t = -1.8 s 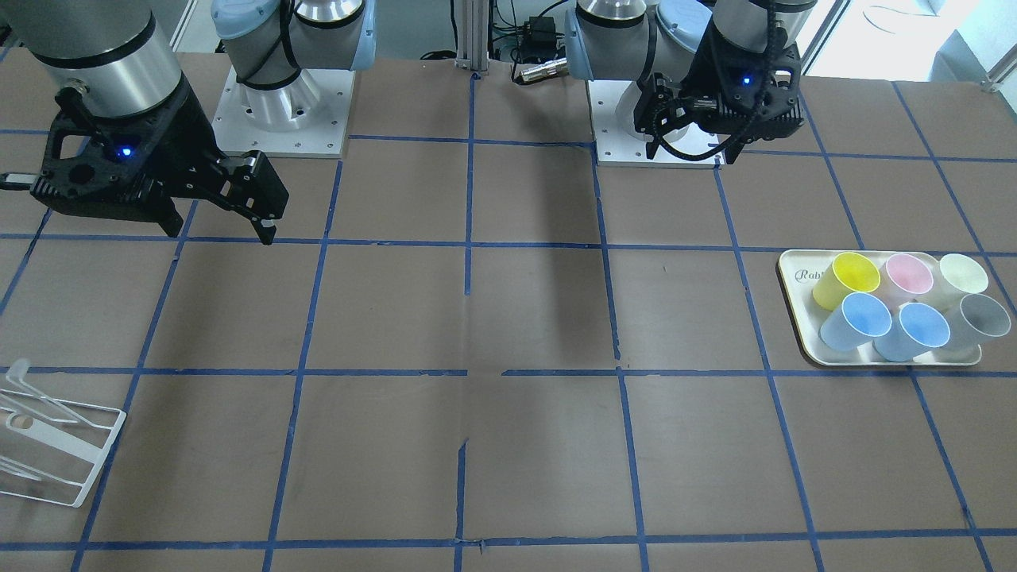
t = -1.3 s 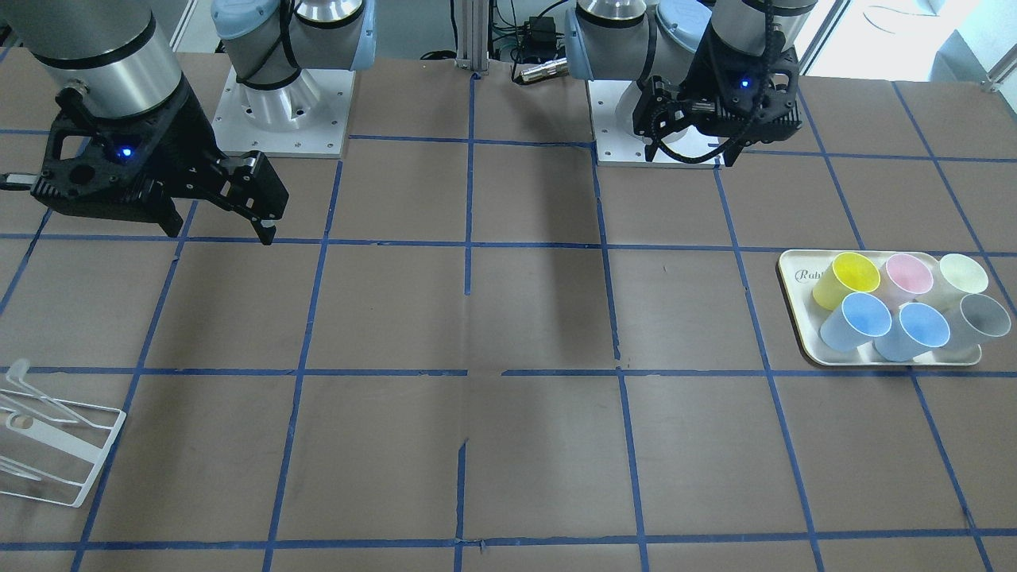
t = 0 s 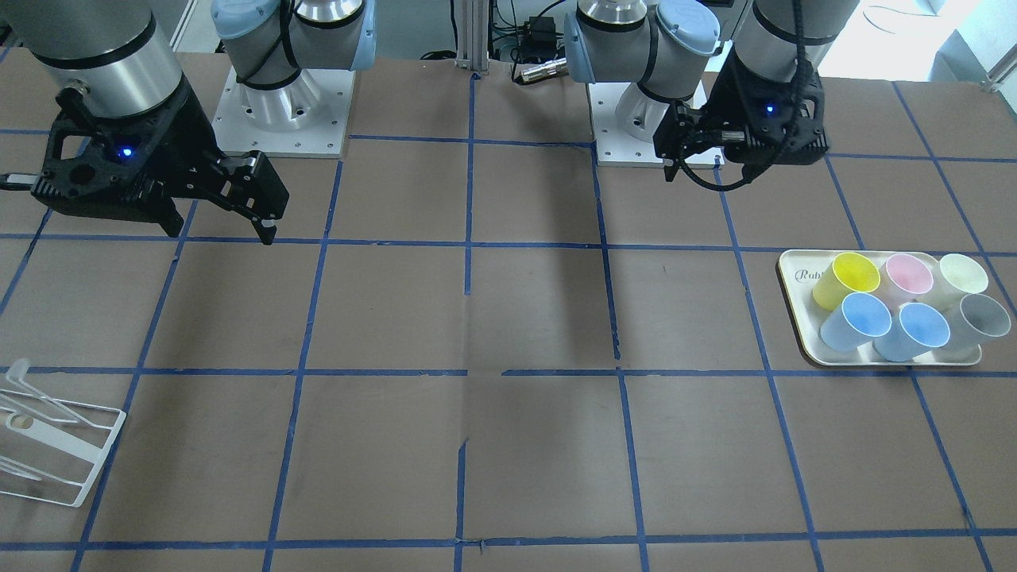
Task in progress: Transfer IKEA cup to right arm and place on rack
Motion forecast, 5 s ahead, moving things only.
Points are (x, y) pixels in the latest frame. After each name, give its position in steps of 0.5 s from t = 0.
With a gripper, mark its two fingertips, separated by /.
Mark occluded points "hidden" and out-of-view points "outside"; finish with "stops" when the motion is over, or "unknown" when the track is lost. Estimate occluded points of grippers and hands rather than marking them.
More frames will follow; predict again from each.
robot's left gripper: (743, 181)/(673, 179) (830, 214)/(759, 207) (903, 245)/(833, 229) (938, 282)/(869, 259) (940, 312)/(873, 288) (942, 315)/(876, 291) (946, 321)/(882, 294) (930, 331)/(872, 302) (913, 338)/(862, 308) (900, 340)/(858, 312) (902, 343)/(862, 315)

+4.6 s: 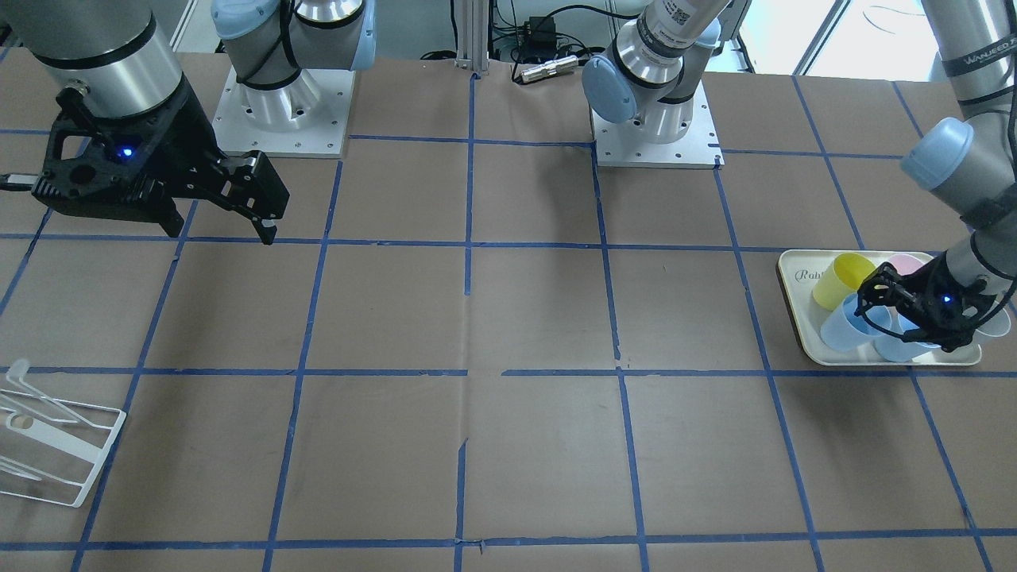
light blue plastic cup: (855, 323) (855, 323) (855, 323) (855, 323) (855, 322) (852, 318) (846, 315) (836, 313) (728, 302) (620, 292) (517, 275)
robot's left gripper: (899, 341)/(858, 314) (903, 342)/(863, 313) (901, 343)/(863, 312) (906, 343)/(867, 310) (898, 347)/(863, 314) (888, 345)/(861, 318) (873, 331)/(872, 330) (864, 327)/(862, 326) (780, 329)/(779, 328) (657, 320)/(655, 319) (537, 283)/(536, 282)
robot's right gripper: (268, 237)/(183, 231) (268, 237)/(183, 231) (268, 237)/(183, 231) (268, 237)/(183, 231) (267, 237)/(182, 231) (268, 237)/(183, 231) (268, 237)/(183, 231) (268, 237)/(183, 231) (248, 240)/(163, 233) (189, 224)/(117, 222) (158, 189)/(123, 204)

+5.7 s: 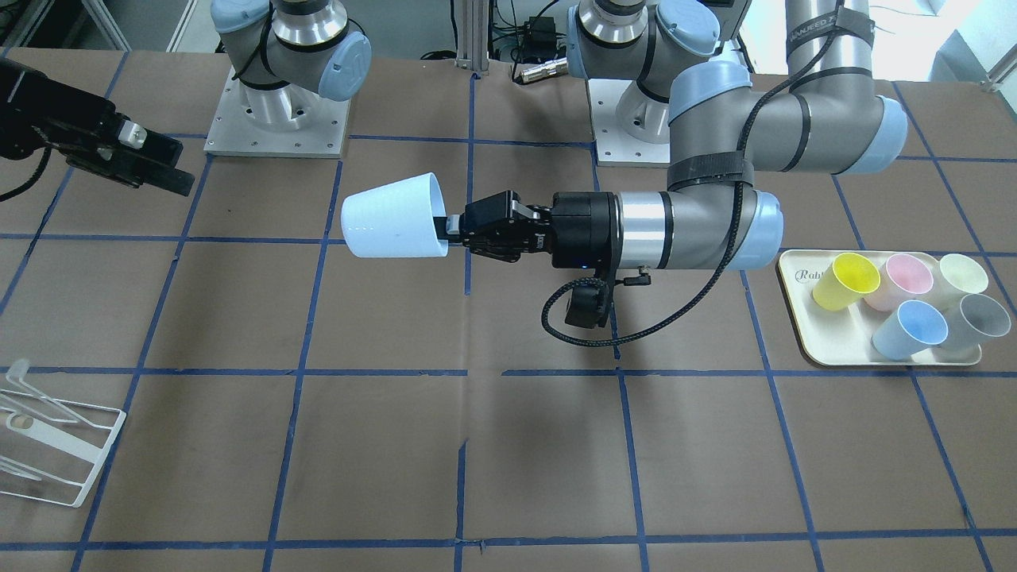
light blue plastic cup: (396, 218) (358, 190) (342, 179) (339, 178) (337, 177) (335, 177) (334, 178) (334, 178) (323, 182) (308, 187) (279, 201)
robot's left gripper: (422, 230)/(421, 229) (379, 201)/(379, 200) (365, 191)/(365, 190) (364, 191)/(363, 190) (364, 192)/(363, 191) (361, 191)/(361, 190) (360, 192)/(360, 191) (360, 193)/(360, 192) (362, 195)/(359, 186) (382, 207)/(372, 177) (421, 219)/(405, 195)
robot's right gripper: (182, 158)/(194, 185) (227, 160)/(245, 182) (254, 157)/(273, 182) (274, 155)/(290, 181) (283, 160)/(298, 185) (294, 167)/(307, 189) (309, 168)/(322, 187) (314, 169)/(324, 186) (316, 169)/(324, 184) (300, 167)/(310, 186) (267, 183)/(265, 203)

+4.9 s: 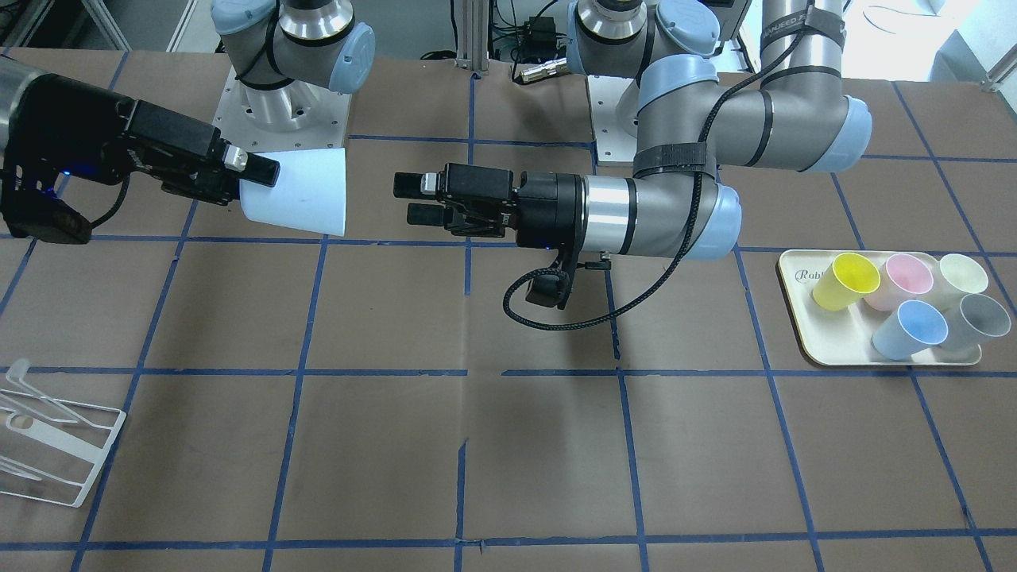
light blue plastic cup: (296, 191) (208, 247) (133, 291) (61, 334) (18, 364) (28, 373) (38, 382) stops
robot's left gripper: (406, 213)/(394, 187) (500, 273)/(466, 263) (607, 316)/(553, 318) (726, 272)/(654, 276) (736, 220)/(664, 223) (731, 212)/(658, 207) (727, 212)/(655, 206) (720, 209)/(649, 203) stops
robot's right gripper: (278, 176)/(279, 197) (207, 232)/(184, 244) (76, 290)/(25, 288) (7, 325)/outside (17, 356)/outside (25, 375)/outside (26, 386)/outside (20, 328)/outside (59, 221)/outside (196, 200)/(108, 196) (273, 212)/(188, 207)

